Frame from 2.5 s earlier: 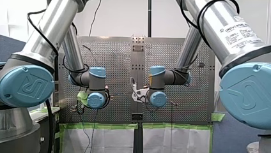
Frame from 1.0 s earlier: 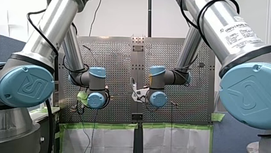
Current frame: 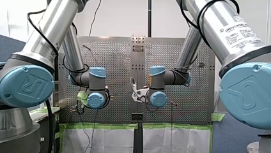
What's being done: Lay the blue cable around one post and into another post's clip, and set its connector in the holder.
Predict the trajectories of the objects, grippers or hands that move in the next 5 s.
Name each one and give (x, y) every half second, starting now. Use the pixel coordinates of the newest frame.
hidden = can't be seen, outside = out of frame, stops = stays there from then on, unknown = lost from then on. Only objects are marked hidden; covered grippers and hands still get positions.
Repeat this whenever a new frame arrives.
blue cable: (97, 110) (97, 110) (97, 110) (97, 110) (97, 111) (96, 111) (95, 112) (94, 108) (95, 97) (95, 86) (94, 76)
robot's left gripper: (106, 93) (106, 93) (106, 93) (106, 93) (106, 93) (101, 102) (100, 103) (102, 98) (101, 85) (100, 72) (98, 57)
robot's right gripper: (147, 91) (147, 91) (147, 91) (146, 91) (146, 99) (146, 99) (146, 99) (146, 92) (145, 74) (144, 55) (144, 38)

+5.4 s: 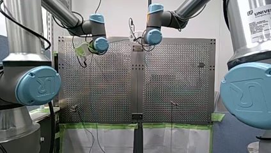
blue cable: (91, 70) (85, 66) (80, 66) (76, 67) (71, 68) (70, 69) (69, 70) (69, 70) (69, 71) (69, 71) (72, 68)
robot's left gripper: (94, 45) (89, 29) (82, 10) (81, 17) (77, 28) (72, 34) (67, 39) (75, 47) (77, 51) stops
robot's right gripper: (143, 38) (140, 39) (136, 32) (132, 31) (129, 34) (128, 33) (128, 33) (132, 34) (139, 39) (144, 48) (149, 54)

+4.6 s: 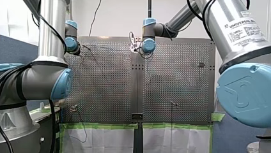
blue cable: (69, 71) (72, 67) (75, 62) (80, 59) (87, 58) (94, 56) (98, 61) (98, 60) (98, 59) (100, 61) (100, 63)
robot's right gripper: (145, 50) (152, 56) (162, 63) (173, 76) (188, 92) (202, 108) (203, 122) (201, 110) (200, 99) (201, 105) (201, 108)

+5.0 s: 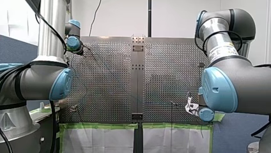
blue cable: (100, 63) (101, 63) (101, 64) (101, 64) (101, 64) (101, 63) (101, 64) (101, 64) (101, 65) (101, 66) (102, 68)
robot's left gripper: (81, 52) (80, 52) (80, 53) (78, 54) (77, 52) (78, 49) (78, 49) (78, 49) (79, 47) (80, 46) (82, 42)

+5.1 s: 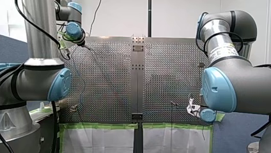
robot's left gripper: (81, 43) (79, 45) (77, 50) (73, 43) (74, 40) (77, 39) (77, 42) (75, 44) (76, 50) (78, 51) (80, 53)

